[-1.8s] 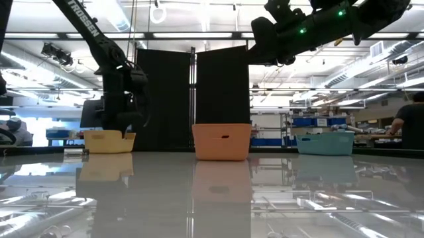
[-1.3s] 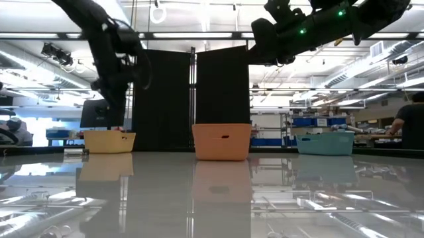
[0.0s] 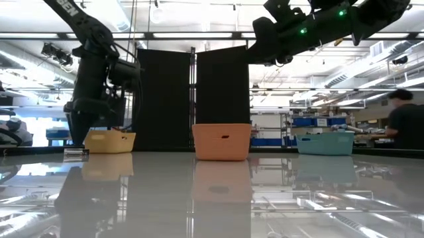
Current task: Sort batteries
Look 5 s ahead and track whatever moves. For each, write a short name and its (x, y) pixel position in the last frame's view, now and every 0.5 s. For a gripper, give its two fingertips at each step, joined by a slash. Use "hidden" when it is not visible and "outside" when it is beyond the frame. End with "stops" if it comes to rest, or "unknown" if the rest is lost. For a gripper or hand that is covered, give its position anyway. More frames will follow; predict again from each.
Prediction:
black and silver battery: (76, 151) (79, 151) (107, 139) (142, 121) hidden hidden hidden hidden hidden hidden hidden
orange basket: (222, 141) (222, 141) (222, 141) (222, 141) (222, 141) (222, 141) (220, 141) (217, 141) (213, 141) stops
robot's left gripper: (76, 143)/(77, 144) (71, 153)/(72, 154) (95, 147)/(95, 147) (175, 100)/(175, 100) (214, 124)/(213, 124) (213, 134)/(212, 134) (206, 144)/(205, 145) (200, 143)/(198, 144) (207, 127)/(205, 128) (219, 80)/(219, 80) (187, 65)/(187, 64)
robot's right gripper: (236, 61)/(237, 61) (236, 61)/(237, 61) (237, 57)/(238, 57) (257, 94)/(257, 94) (261, 94)/(261, 94) (265, 97)/(265, 97) (267, 99)/(267, 99) (269, 100)/(269, 100) (269, 100)/(269, 100) (264, 101)/(264, 101) (245, 87)/(245, 87)

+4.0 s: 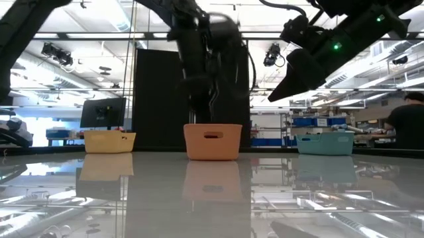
robot's left gripper: (207, 127)/(205, 128) (219, 80)/(219, 80) (187, 65)/(187, 64) (156, 64)/(156, 63) (132, 67)/(132, 67) (118, 70)/(118, 70) stops
robot's right gripper: (269, 100)/(269, 100) (264, 101)/(264, 101) (245, 87)/(245, 87) (277, 76)/(277, 76) (297, 71)/(297, 71) (309, 79)/(309, 79) (327, 73)/(327, 73) (325, 71)/(325, 71) (323, 72)/(323, 72) stops

